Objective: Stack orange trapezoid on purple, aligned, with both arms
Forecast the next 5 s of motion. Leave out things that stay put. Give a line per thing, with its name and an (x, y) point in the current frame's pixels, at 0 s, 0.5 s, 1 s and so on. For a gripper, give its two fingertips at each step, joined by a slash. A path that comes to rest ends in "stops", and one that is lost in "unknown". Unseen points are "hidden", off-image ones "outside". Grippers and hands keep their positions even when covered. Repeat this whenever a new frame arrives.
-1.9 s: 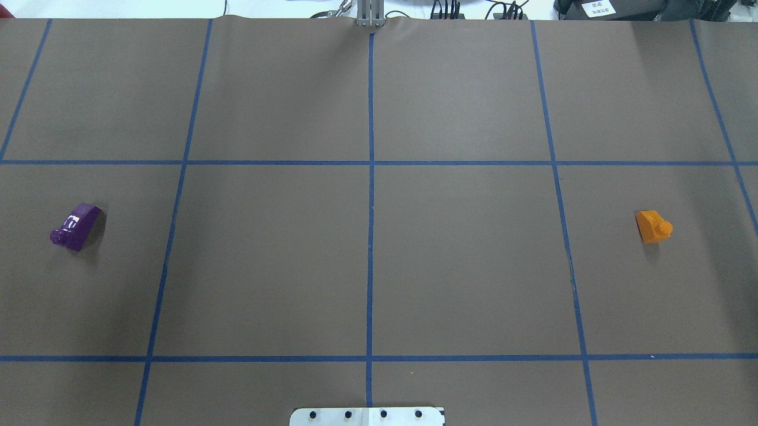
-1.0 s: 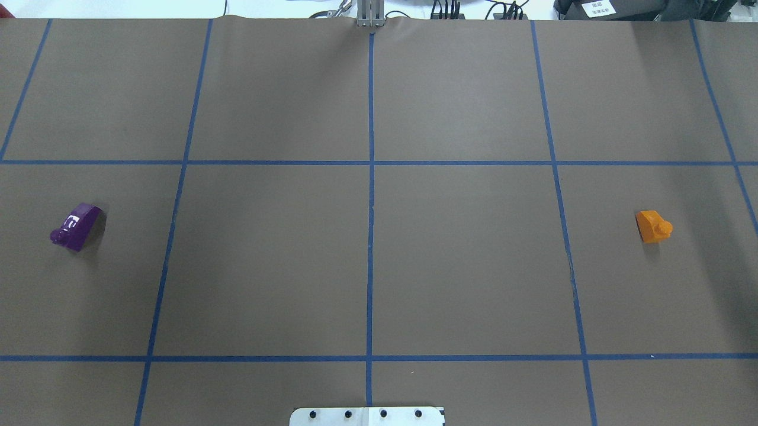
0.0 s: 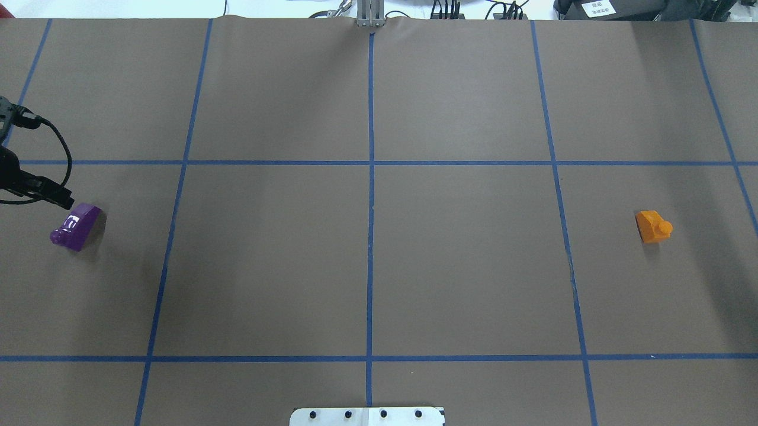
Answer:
purple trapezoid block: (77, 226) (77, 226) (79, 225) (100, 213) (121, 200) (188, 174) (258, 181) (327, 195) (372, 206) stops
robot's left gripper: (29, 194)/(72, 207) (44, 210)/(85, 223) (54, 221)/(91, 234) (70, 231)/(85, 236) (108, 209)/(124, 213) (232, 171)/(250, 173) (339, 179)/(357, 180) (362, 197)/(378, 197) (364, 211)/(380, 213) (350, 195)/(391, 199) (341, 157)/(386, 159)
robot's right gripper: outside outside outside outside outside outside outside outside outside outside (742, 145)/outside

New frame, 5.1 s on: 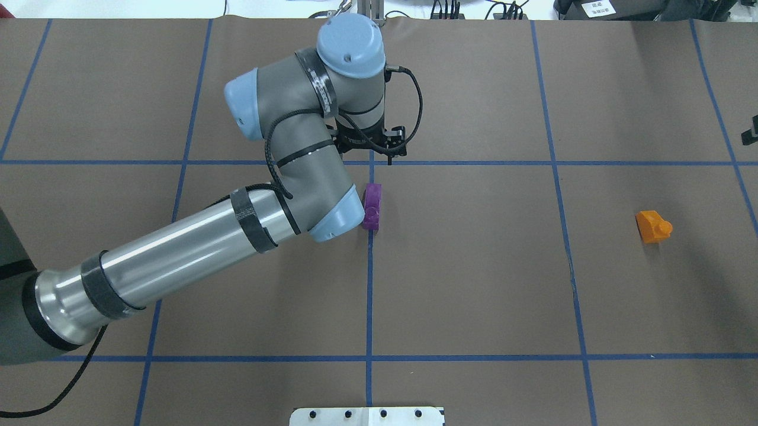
orange trapezoid block: (653, 226) (653, 226) (653, 226) (653, 226) (653, 226) (645, 224) (635, 219) (549, 176) (433, 173) (359, 191) (353, 192)
robot's left gripper: (338, 150)/(383, 153) (274, 106)/(326, 114) (233, 101)/(287, 112) (227, 104)/(281, 114) (224, 106)/(278, 117) (222, 110)/(276, 120) (208, 111)/(262, 122) (160, 111)/(213, 123) (53, 104)/(105, 121) outside/(42, 122) outside/(39, 125)
robot's right gripper: (731, 148)/outside (658, 193)/(703, 195) (637, 220)/(677, 221) (632, 227)/(673, 227) (635, 229)/(674, 230) (640, 233)/(657, 234) (616, 216)/(632, 217) (544, 174)/(562, 175) (424, 176)/(443, 178) (354, 193)/(371, 197) (346, 192)/(363, 196)

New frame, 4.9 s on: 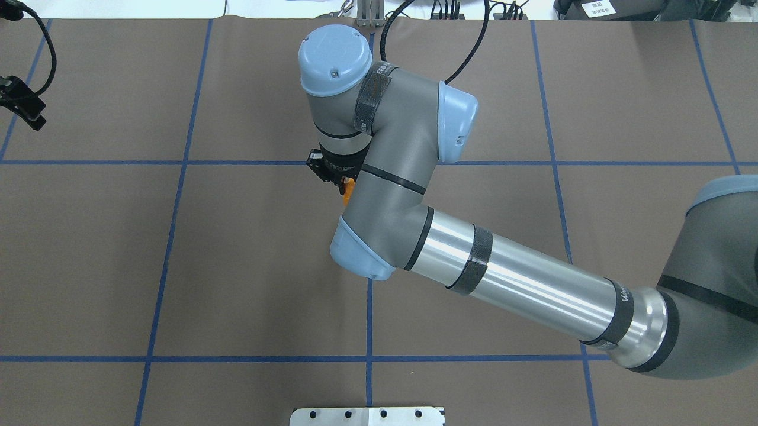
orange trapezoid block: (352, 191) (359, 197) (367, 204) (369, 206) (368, 207) (367, 203) (369, 201) stops
robot's left gripper: outside/(39, 124) outside/(39, 125) outside/(39, 125) outside/(39, 125) outside/(39, 125) outside/(39, 125) outside/(39, 124) outside/(39, 124) outside/(40, 122) outside/(37, 116) outside
robot's right gripper: (346, 192)/(362, 196) (354, 197)/(370, 201) (362, 204)/(378, 208) (364, 206)/(380, 210) (363, 208)/(380, 211) (359, 203)/(375, 206) (358, 201)/(374, 204) (360, 202)/(376, 205) (357, 198)/(379, 202) (346, 172)/(392, 182) (437, 108)/(492, 116)

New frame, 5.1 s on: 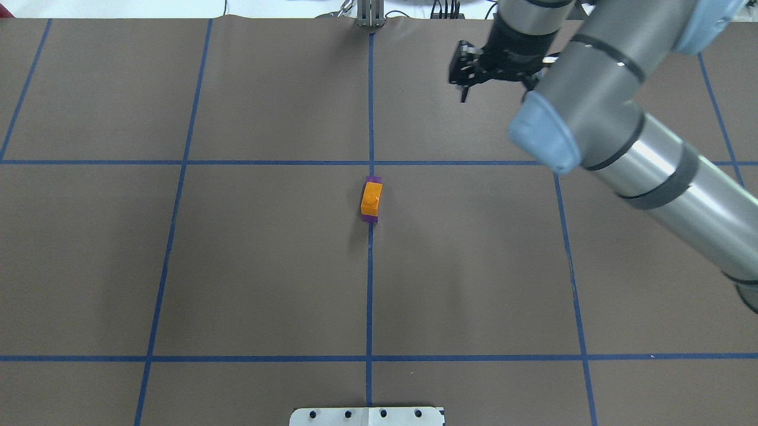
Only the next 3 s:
robot's right gripper: (460, 103)/(515, 110) (700, 100)/(752, 98) outside outside outside stops

